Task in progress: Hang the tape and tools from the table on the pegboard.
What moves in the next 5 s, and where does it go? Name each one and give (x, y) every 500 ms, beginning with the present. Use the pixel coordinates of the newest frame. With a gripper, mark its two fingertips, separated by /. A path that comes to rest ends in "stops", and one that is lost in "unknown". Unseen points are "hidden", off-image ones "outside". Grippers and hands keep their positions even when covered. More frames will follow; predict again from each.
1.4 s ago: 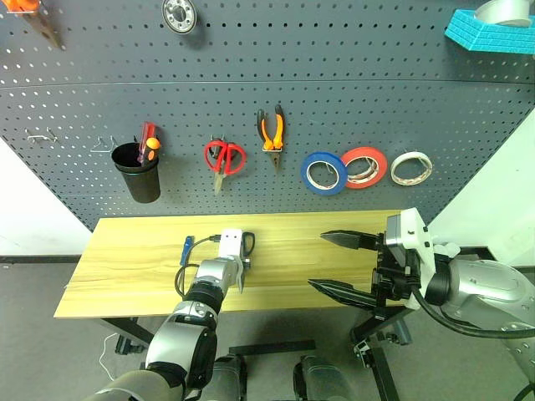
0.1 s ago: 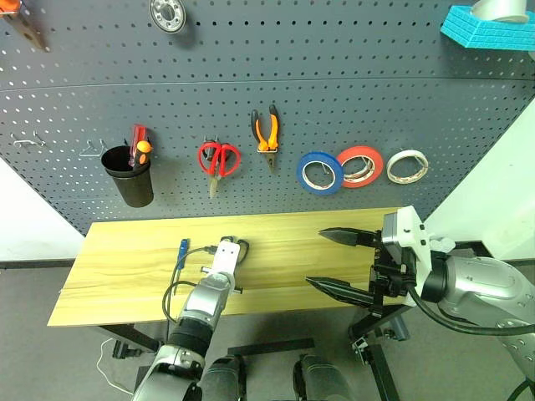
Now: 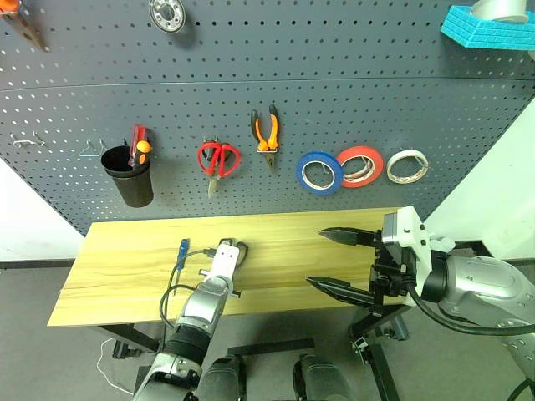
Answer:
blue-handled scissors: (233, 267) (237, 250) (242, 234) (241, 213) (229, 189) (212, 176) (207, 175) (213, 176) (222, 199) (230, 228) (235, 248)
left gripper: (227, 274)/(235, 275) (230, 258)/(238, 260) (234, 243)/(241, 245) (233, 222)/(239, 225) (219, 199)/(226, 201) (203, 186)/(210, 189) (198, 185)/(205, 187) (206, 183)/(213, 185) (216, 205)/(222, 207) (225, 233)/(231, 234) (230, 254)/(238, 254)
right gripper: (318, 232)/(305, 278) (325, 226)/(312, 272) (331, 219)/(320, 265) (348, 209)/(339, 254) (376, 194)/(367, 237) (391, 183)/(380, 225) (402, 177)/(390, 218) (404, 178)/(391, 220) (401, 181)/(389, 222) (399, 185)/(385, 224) (398, 190)/(384, 229)

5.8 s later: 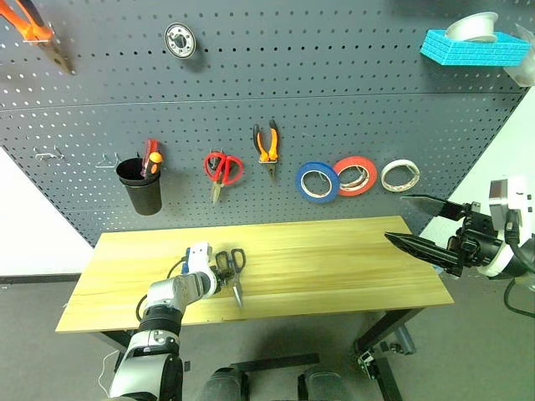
blue-handled scissors: (233, 272) (233, 274) (233, 274) (233, 274) (233, 274) (233, 274) (232, 273) (234, 260) (243, 232) (248, 208) (227, 187)
left gripper: (223, 274)/(234, 273) (216, 276)/(236, 278) (223, 275)/(248, 275) (218, 278)/(244, 278) (223, 283)/(246, 283) (225, 283)/(243, 283) (228, 282)/(238, 283) (230, 269)/(237, 270) (236, 242)/(242, 244) (238, 219)/(244, 222) (217, 200)/(224, 203)
right gripper: (400, 197)/(385, 234) (399, 199)/(384, 235) (397, 204)/(381, 240) (397, 207)/(381, 243) (398, 208)/(382, 244) (400, 210)/(384, 246) (400, 210)/(383, 246) (400, 208)/(384, 245) (403, 202)/(388, 239) (415, 188)/(400, 226) (416, 191)/(399, 227)

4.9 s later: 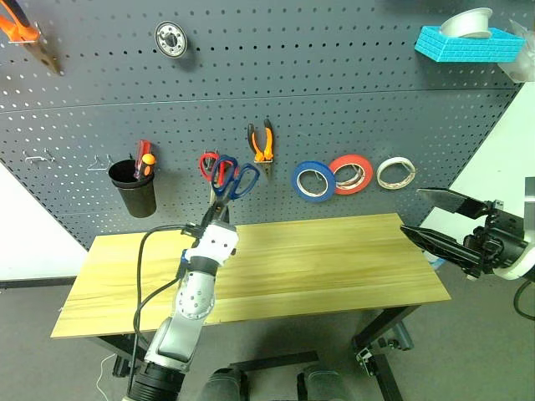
blue-handled scissors: (229, 188) (220, 183) (213, 179) (214, 179) (212, 184) (216, 180) (217, 181) (219, 179) (221, 179) (217, 182) (215, 181)
left gripper: (218, 201)/(226, 204) (211, 197)/(218, 199) (204, 193)/(211, 195) (205, 192)/(213, 194) (203, 198)/(211, 199) (207, 193)/(214, 195) (209, 195)/(215, 196) (212, 191)/(220, 193) (213, 192)/(222, 193) (203, 195)/(228, 200) (189, 220)/(218, 224)
right gripper: (416, 190)/(400, 226) (413, 194)/(397, 231) (411, 197)/(395, 233) stops

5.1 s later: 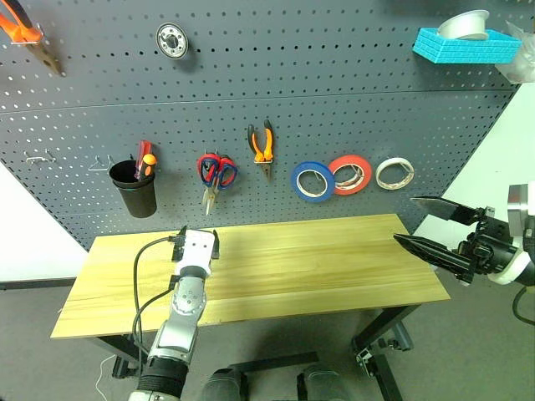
blue screwdriver: hidden hidden (181, 273) (181, 273) (181, 273) (181, 273) hidden hidden (200, 241) (206, 219) (195, 185)
left gripper: (186, 226)/(215, 230) (157, 249)/(189, 249) (145, 260)/(178, 258) (154, 265)/(183, 264) (163, 269)/(189, 269) (172, 274)/(193, 274) (177, 278)/(187, 278) (179, 278)/(186, 279) (194, 246)/(201, 248) (198, 222)/(205, 226) (186, 188)/(197, 191)
right gripper: (410, 198)/(393, 236) (408, 195)/(393, 233) (408, 195)/(393, 234) (408, 198)/(393, 236) (408, 201)/(392, 239) (410, 202)/(394, 240) (410, 204)/(394, 243) (407, 201)/(393, 241) (405, 189)/(393, 234) (411, 170)/(399, 216) (415, 166)/(402, 212)

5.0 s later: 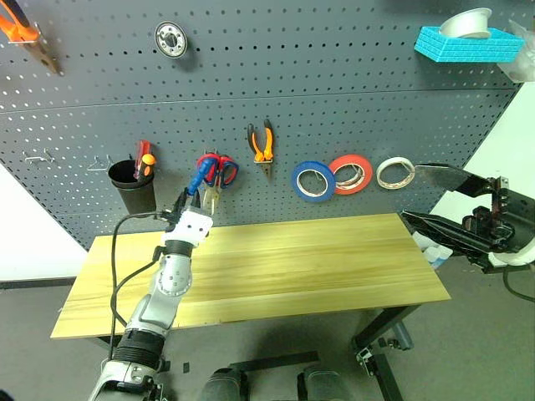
blue-handled scissors: (217, 182) (220, 182) (222, 182) (222, 182) (216, 182) (213, 181) (207, 178) stops
blue screwdriver: (195, 185) (158, 150) (129, 119) (107, 117) (120, 124) (125, 136) (126, 149) (131, 176) (130, 178) hidden (115, 179)
left gripper: (186, 188)/(197, 191) (148, 153)/(162, 156) (117, 120)/(133, 123) (97, 118)/(112, 119) (112, 128)/(125, 127) (117, 141)/(131, 141) (117, 152)/(134, 153) (99, 154)/(138, 155) (89, 153)/(140, 156) (59, 141)/(113, 134) (10, 126)/(71, 116)
right gripper: (415, 166)/(402, 212) (420, 151)/(409, 200) (426, 143)/(417, 191) (425, 146)/(415, 194) (433, 148)/(423, 194) (440, 155)/(431, 200) (436, 162)/(429, 204) (431, 162)/(424, 205) (432, 165)/(425, 206) (431, 173)/(422, 212) (430, 182)/(421, 220)

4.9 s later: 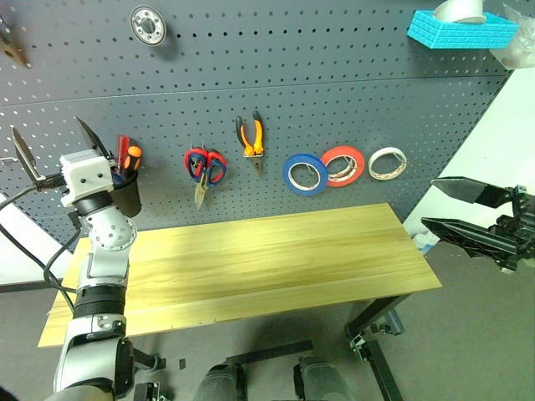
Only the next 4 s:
blue-handled scissors: (205, 177) (203, 175) (204, 175) (210, 179) (211, 179) (213, 180) (212, 183) (211, 186) (211, 187)
blue screwdriver: (115, 180) (111, 178) hidden hidden (122, 179) (125, 180) (125, 184) (125, 188) (125, 190)
left gripper: (13, 126)/(74, 116) (2, 125)/(59, 115) (29, 89)/(99, 88) (120, 14)/(191, 54) (211, 171)/(249, 188) (211, 226)/(234, 252) (204, 251)/(227, 272) (197, 275)/(220, 291) (193, 290)/(216, 303)
right gripper: (430, 181)/(420, 220) (432, 184)/(423, 223) (429, 183)/(418, 221) (401, 175)/(387, 214) (383, 194)/(368, 233) (375, 243)/(361, 281) (374, 267)/(358, 297) (373, 291)/(354, 313) (372, 306)/(352, 323)

